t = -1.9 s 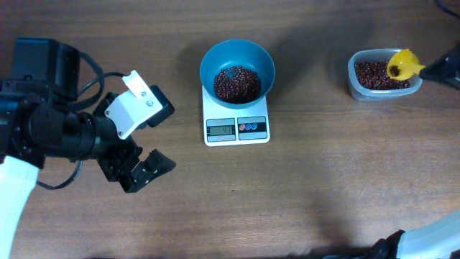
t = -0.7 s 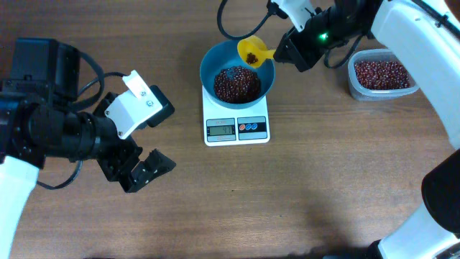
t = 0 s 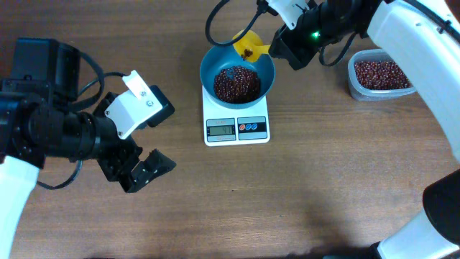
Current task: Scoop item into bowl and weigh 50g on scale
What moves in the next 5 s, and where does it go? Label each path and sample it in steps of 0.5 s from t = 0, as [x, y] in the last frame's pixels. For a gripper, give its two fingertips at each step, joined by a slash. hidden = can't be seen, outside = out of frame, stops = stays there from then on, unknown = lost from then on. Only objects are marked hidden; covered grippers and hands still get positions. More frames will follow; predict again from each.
yellow plastic scoop: [256, 47] [256, 49] [255, 50] [253, 50] [253, 41] [323, 24] [408, 38] [375, 66] [377, 65] [381, 66] [385, 71]
robot's right gripper: [271, 52]/[271, 52] [268, 54]/[268, 53] [267, 55]/[267, 55] [266, 55]/[266, 55] [269, 53]/[269, 52] outside [369, 50]/[369, 50] [381, 71]/[382, 71] [370, 70]/[370, 70] [393, 69]/[393, 69] [386, 78]/[386, 78]

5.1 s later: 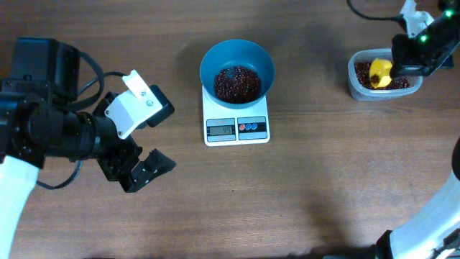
yellow plastic scoop: [387, 71] [395, 63] [331, 52] [267, 40] [257, 41] [257, 42] [304, 8] [376, 0] [415, 31] [403, 93] [396, 135]
robot's right gripper: [393, 75]/[393, 75] [402, 66]/[403, 66] [391, 67]/[392, 67] [276, 39]/[276, 39] [268, 46]/[268, 46] [270, 48]/[270, 48] [316, 8]/[316, 8] [416, 14]/[416, 14] [429, 43]/[429, 43] [357, 137]/[357, 137] [370, 156]/[383, 173]

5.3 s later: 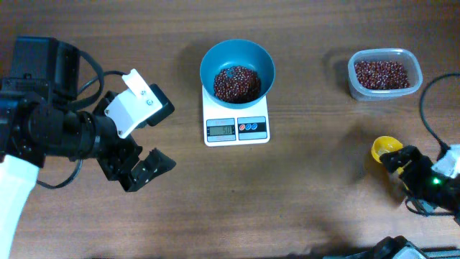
robot's left gripper: [146, 124]/[174, 165] [146, 124]/[174, 165] [146, 124]/[174, 165] [146, 124]/[174, 165] [146, 124]/[174, 165] [146, 124]/[174, 165] [146, 124]/[174, 165] [146, 111]/[174, 153] [49, 152]/[120, 174] [71, 127]/[132, 136] [82, 132]/[136, 134]
robot's right gripper: [383, 159]/[405, 189] [399, 145]/[435, 180] [440, 76]/outside [367, 134]/[420, 127] [356, 141]/[408, 130] [341, 129]/[388, 120] stops

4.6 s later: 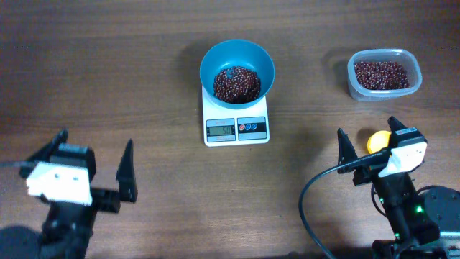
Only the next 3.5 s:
robot's left gripper: [67, 132]/[130, 140] [83, 134]/[137, 135] [89, 137]/[140, 138] stops

